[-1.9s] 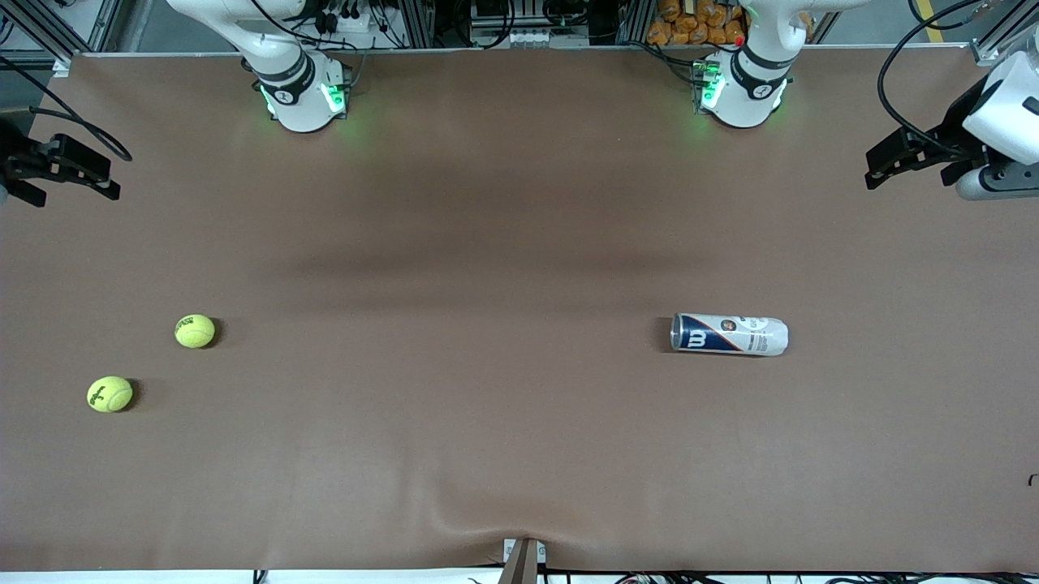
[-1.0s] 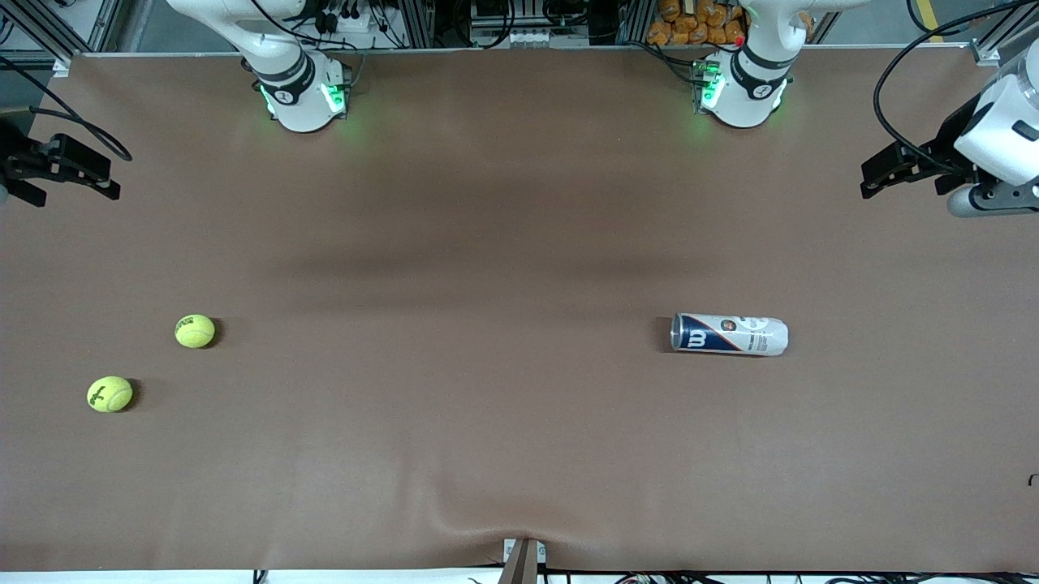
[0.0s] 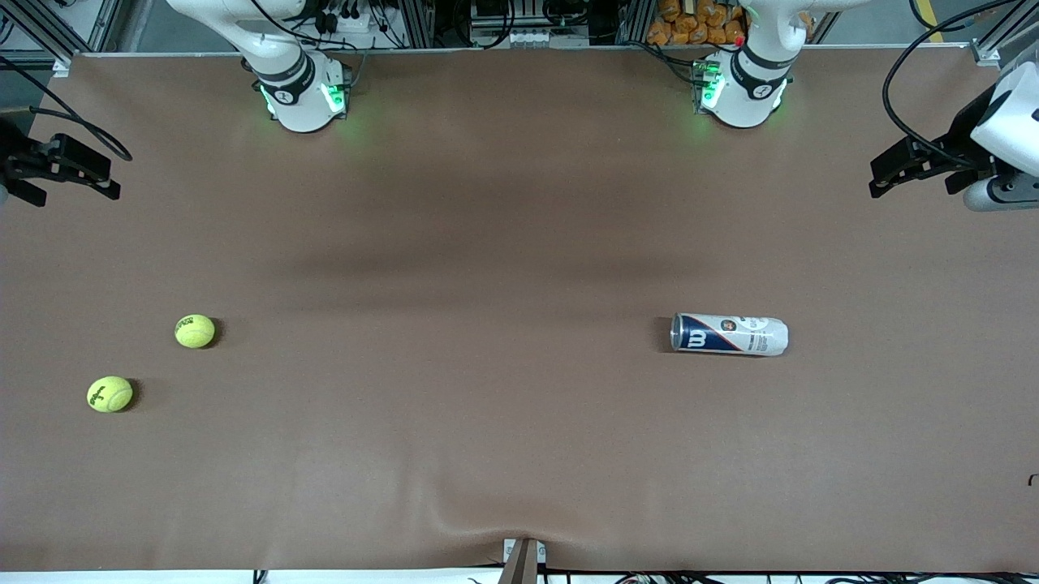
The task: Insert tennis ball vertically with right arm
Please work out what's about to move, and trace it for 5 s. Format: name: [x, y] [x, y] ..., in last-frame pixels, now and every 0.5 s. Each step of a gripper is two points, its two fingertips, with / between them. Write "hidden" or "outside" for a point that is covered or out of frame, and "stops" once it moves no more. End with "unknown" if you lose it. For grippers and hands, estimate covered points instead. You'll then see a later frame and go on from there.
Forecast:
robot's left gripper: [874, 193]/[944, 188] [861, 199]/[930, 196] [849, 205]/[917, 203] [837, 213]/[904, 212] [825, 221]/[892, 221] [807, 232]/[872, 233] [793, 240]/[856, 243] [776, 243]/[839, 248] [759, 250]/[821, 257] [721, 249]/[781, 260] [677, 247]/[732, 262]

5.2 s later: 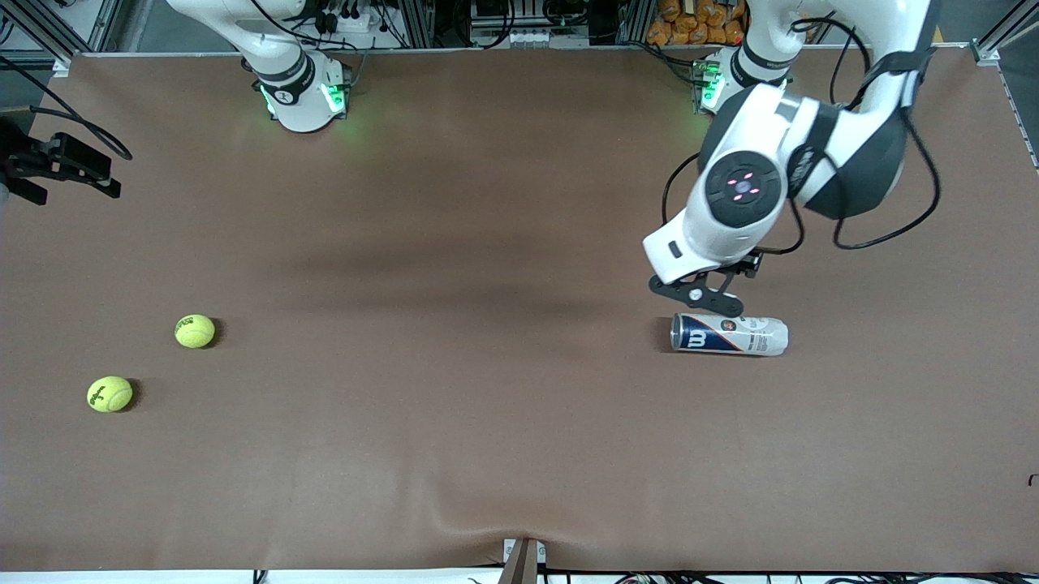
robot's left gripper: [673, 254]/[727, 269] [684, 254]/[731, 277] [721, 274]/[757, 309] [755, 298]/[776, 342] [747, 309]/[759, 351] [746, 317]/[754, 359] [746, 317]/[752, 359] [747, 321]/[750, 362] [748, 324]/[749, 366] [747, 329]/[742, 370] [756, 334]/[747, 373]

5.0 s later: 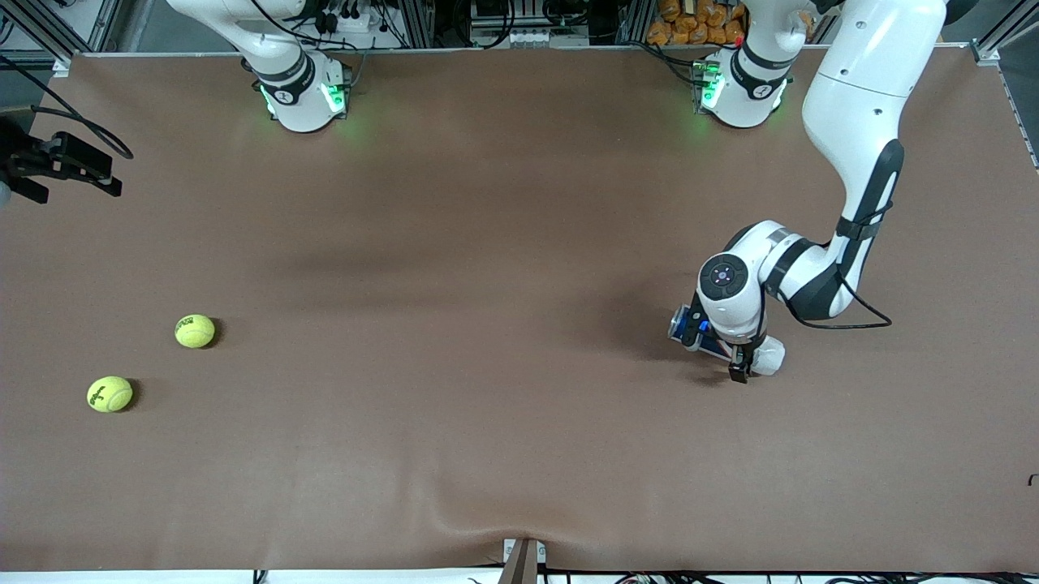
white and blue tennis ball can: [727, 341] [727, 341] [727, 342] [727, 343] [722, 344] [705, 347] [677, 351] [613, 356] [548, 360] [491, 357] [459, 348]
robot's left gripper: [756, 334]/[747, 373] [753, 334]/[742, 372] [752, 337]/[742, 370] [752, 338]/[743, 370] [749, 340]/[740, 371] [727, 343]/[722, 374] [706, 344]/[705, 377] [646, 336]/[654, 370] [562, 338]/[581, 370] [497, 351]/[518, 380] [458, 348]/[480, 378]

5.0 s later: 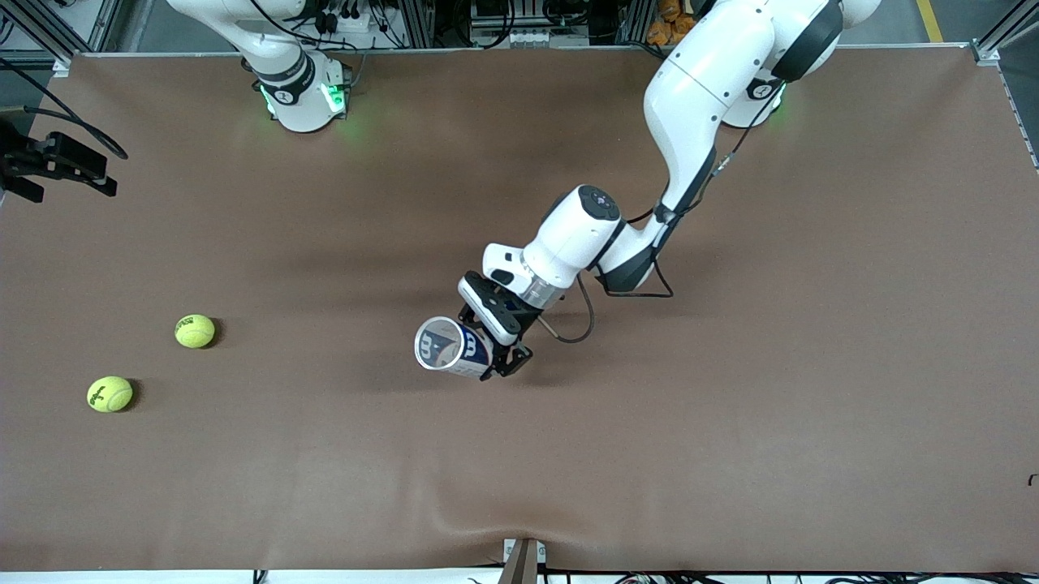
white and blue tennis ball can: [459, 349] [447, 335] [448, 327] [446, 319] [446, 315] [449, 309] [451, 304] stops
yellow tennis ball: [195, 331] [195, 331] [195, 331] [195, 331] [195, 331] [196, 331] [198, 332] [200, 332] [277, 307] [354, 282] [429, 258]
robot's left gripper: [459, 349]/[481, 378] [442, 343]/[464, 371] [438, 335]/[461, 361] [437, 325]/[460, 350] [437, 319]/[461, 343] [438, 309]/[462, 334] [445, 299]/[473, 329] [441, 296]/[469, 326] [441, 297]/[469, 327] [438, 297]/[466, 327] [436, 296]/[461, 324]
robot's right gripper: [44, 195]/[112, 189] [34, 219]/[102, 216] [81, 290]/[137, 290] [112, 315]/[158, 324] [141, 321]/[182, 331] [170, 324]/[208, 338] [172, 322]/[209, 337] [186, 325]/[211, 337] [266, 323]/[288, 344] [356, 276]/[376, 304] [417, 247]/[438, 274]

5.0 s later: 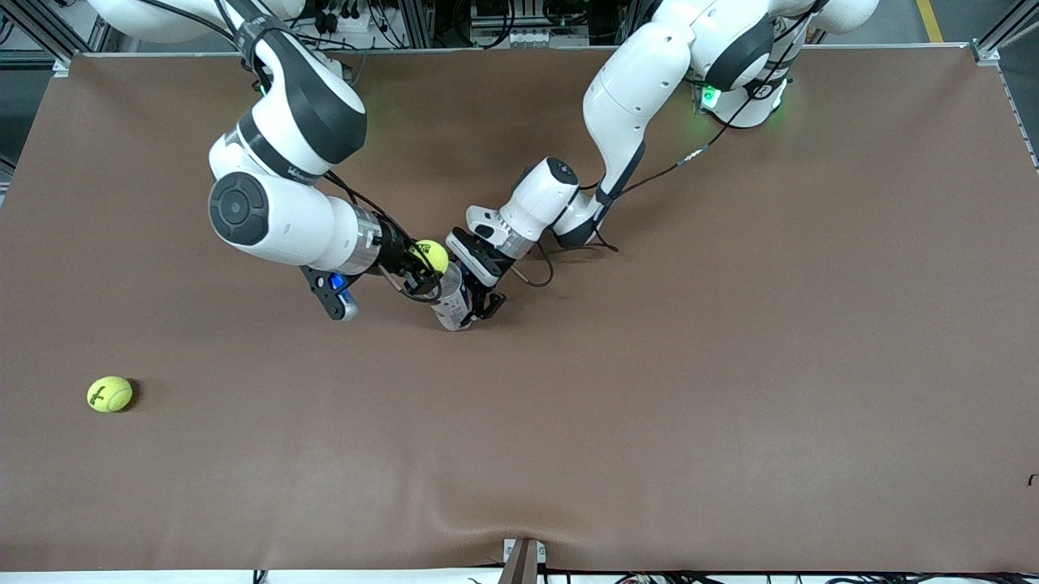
yellow tennis ball: [429, 258] [431, 267] [438, 281] [445, 296] [453, 311] stops
robot's right gripper: [417, 247]/[437, 274] [419, 256]/[439, 283] [417, 255]/[442, 293] [379, 263]/[407, 305] [231, 318]/[269, 346] [137, 342]/[183, 357] [95, 354]/[140, 364] [64, 364]/[109, 377] [64, 376]/[106, 390] [71, 387]/[113, 400] [83, 388]/[123, 401]

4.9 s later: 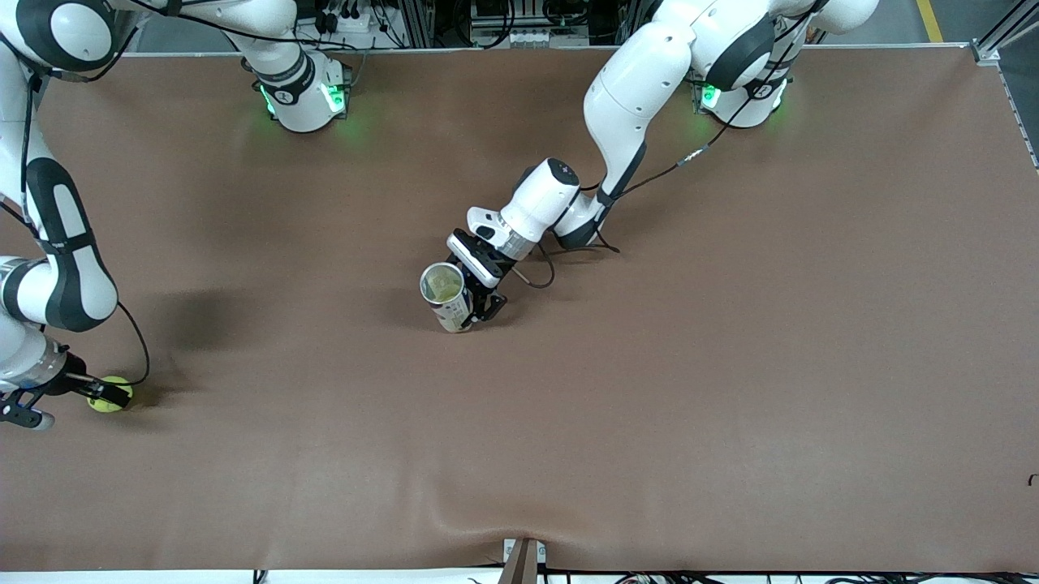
yellow tennis ball: [109, 394] [110, 393] [124, 391] [212, 381] [288, 343] [373, 307] [420, 283] [440, 274] [444, 284] [446, 292] [446, 294]
robot's right gripper: [81, 389]/[121, 401] [97, 389]/[125, 397] [107, 387]/[137, 397] [200, 375]/[225, 393] [279, 329]/[302, 355] [366, 293]/[387, 323] [411, 270]/[432, 298] [427, 256]/[453, 290] [409, 264]/[436, 307] [353, 302]/[375, 349] [294, 329]/[323, 372]

